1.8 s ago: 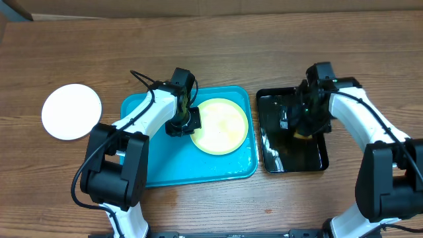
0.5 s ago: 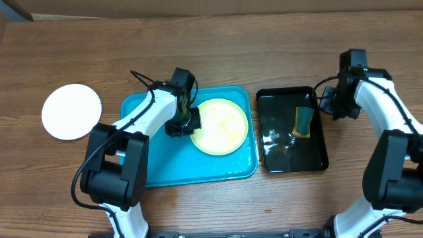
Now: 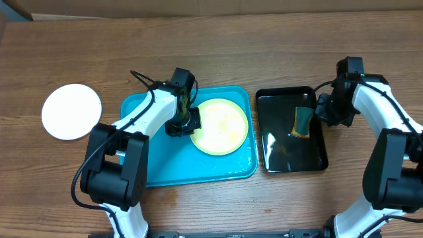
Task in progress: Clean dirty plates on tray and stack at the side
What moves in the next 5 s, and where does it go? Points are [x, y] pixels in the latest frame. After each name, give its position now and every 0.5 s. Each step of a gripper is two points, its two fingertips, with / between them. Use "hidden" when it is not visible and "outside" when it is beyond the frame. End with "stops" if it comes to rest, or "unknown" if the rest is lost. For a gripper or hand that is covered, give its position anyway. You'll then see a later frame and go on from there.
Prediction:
yellow plate: [219, 126] [219, 126] [219, 126] [212, 123] [209, 115] [216, 99] [252, 93] [268, 91] [276, 89] stops
robot's left gripper: [191, 133]/[191, 133] [191, 133]/[191, 133] [191, 133]/[191, 133] [183, 132]/[183, 132] [176, 112]/[176, 112] [188, 100]/[188, 100] [219, 91]/[219, 91] [237, 86]/[237, 86] [253, 84]/[253, 84] [252, 81]/[252, 81] [261, 79]/[261, 79]
robot's right gripper: [322, 120]/[322, 120] [316, 119]/[318, 120] [293, 113]/[311, 119] [281, 116]/[311, 122] [297, 106]/[327, 116] [306, 103]/[336, 115] [306, 91]/[335, 103] [306, 87]/[335, 98] [306, 87]/[335, 98] [306, 83]/[335, 94] [353, 80]/[378, 101]

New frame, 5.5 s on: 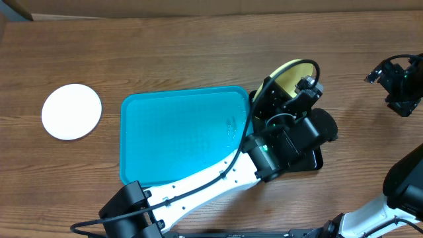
yellow plate: [284, 87] [287, 91] [285, 88] [190, 95] [95, 102] [60, 103] [65, 102] [69, 104] [71, 112] stops
robot's left gripper: [269, 80]/[269, 80] [276, 85]/[276, 85] [266, 82]/[266, 82] [202, 65]/[202, 65] [58, 102]/[59, 102] [40, 132]/[40, 132] [43, 126]/[43, 126] [44, 123]/[45, 121] [41, 132]/[55, 105] [95, 102]/[114, 81] [148, 93]/[174, 81]

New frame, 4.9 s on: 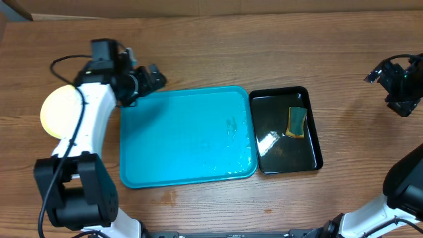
robot's left gripper: [141, 93]/[165, 79] [158, 93]/[185, 84] stops
robot's right gripper: [365, 81]/[388, 104] [365, 81]/[388, 104] [370, 76]/[394, 100] [340, 59]/[375, 74] [352, 105]/[399, 103] [372, 150]/outside [326, 139]/[374, 125] [308, 134]/[346, 123] [305, 136]/[340, 132] stops

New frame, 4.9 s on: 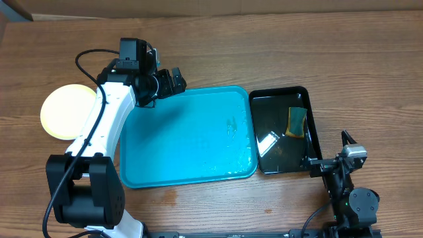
robot's left gripper: [158, 93]/[185, 84] [158, 93]/[185, 84] [150, 81]/[180, 72] [128, 87]/[164, 83] [120, 144]/[157, 140] [117, 132]/[152, 132] [114, 127]/[149, 131] [126, 138]/[157, 137] [128, 139]/[162, 141] stops

